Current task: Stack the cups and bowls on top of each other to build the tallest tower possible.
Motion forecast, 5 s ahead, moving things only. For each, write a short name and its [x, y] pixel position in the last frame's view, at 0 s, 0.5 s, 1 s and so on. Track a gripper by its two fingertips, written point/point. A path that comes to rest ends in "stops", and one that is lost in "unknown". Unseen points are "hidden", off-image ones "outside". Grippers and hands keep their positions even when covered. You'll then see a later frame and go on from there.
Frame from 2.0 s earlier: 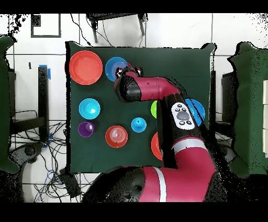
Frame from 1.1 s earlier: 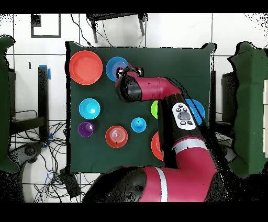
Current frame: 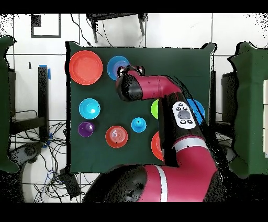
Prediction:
gripper: [131, 65]/[131, 65] [133, 64]/[133, 64] [132, 66]/[132, 66] [130, 66]/[130, 66] [130, 64]/[132, 64] [128, 64]/[137, 64] [127, 63]/[135, 63] [123, 63]/[131, 63] [121, 63]/[129, 63] [121, 60]/[130, 59] [121, 56]/[130, 56]

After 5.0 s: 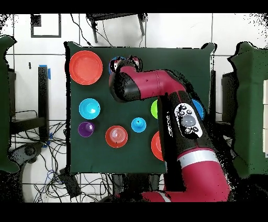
gripper: [121, 56]/[130, 55] [121, 58]/[130, 57] [116, 66]/[124, 65] [114, 74]/[122, 73] [117, 77]/[126, 75] [122, 78]/[130, 77] [130, 80]/[138, 79] [141, 81]/[150, 80] [144, 81]/[152, 81] [140, 81]/[149, 80] [138, 80]/[147, 80]

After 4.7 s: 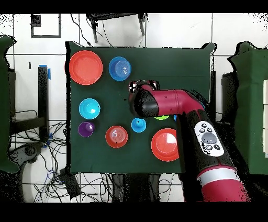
gripper: [139, 80]/[148, 80] [140, 80]/[149, 80] [145, 82]/[154, 81] [150, 82]/[159, 82] [147, 85]/[155, 84] [140, 87]/[148, 86] [140, 87]/[148, 86] [152, 93]/[161, 93] [154, 103]/[163, 103] [153, 104]/[161, 104] [153, 105]/[161, 104]

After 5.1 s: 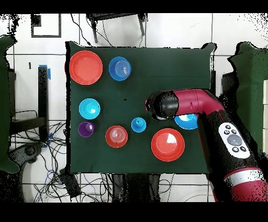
gripper: [153, 105]/[161, 104] [151, 108]/[159, 107] [150, 109]/[158, 109] [147, 109]/[155, 108] [143, 108]/[151, 107] [142, 107]/[149, 106] [142, 107]/[150, 105] [144, 105]/[152, 104] [147, 103]/[155, 102] [145, 105]/[153, 103] [145, 104]/[152, 102]

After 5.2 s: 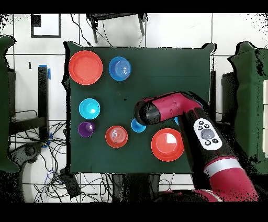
gripper: [145, 104]/[152, 102] [148, 101]/[155, 99] [149, 101]/[157, 99] [149, 101]/[157, 99] [149, 101]/[157, 99] [150, 101]/[158, 99] [151, 101]/[159, 100] [152, 102]/[160, 100] [153, 103]/[161, 101] [153, 103]/[161, 101] [151, 107]/[159, 105]

